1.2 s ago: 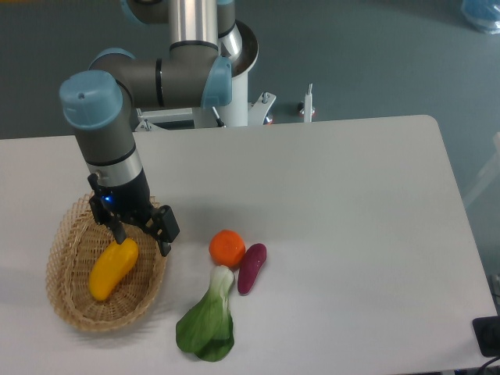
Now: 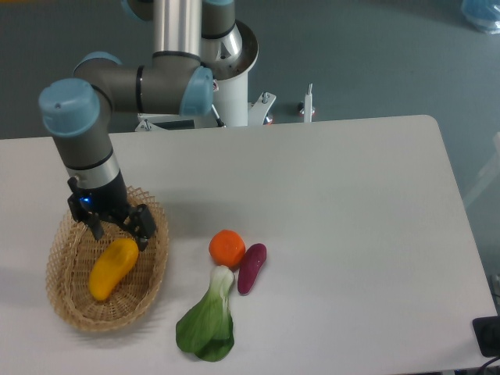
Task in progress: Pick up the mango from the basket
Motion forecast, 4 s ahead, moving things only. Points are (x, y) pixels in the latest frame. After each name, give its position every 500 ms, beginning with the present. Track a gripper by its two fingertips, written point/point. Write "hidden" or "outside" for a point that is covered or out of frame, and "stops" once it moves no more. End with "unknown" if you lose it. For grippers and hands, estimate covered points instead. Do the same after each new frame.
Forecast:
yellow mango: (112, 268) (112, 268) (112, 268) (112, 268) (113, 270) (111, 271) (145, 260) (209, 242) (273, 224)
gripper: (143, 247)/(102, 236) (130, 253)/(94, 240) (131, 264)/(96, 249) (133, 267)/(100, 251) (130, 266)/(104, 254) (126, 266)/(107, 256) (134, 261)/(114, 250) (214, 237)/(191, 226) (301, 218)/(276, 208)

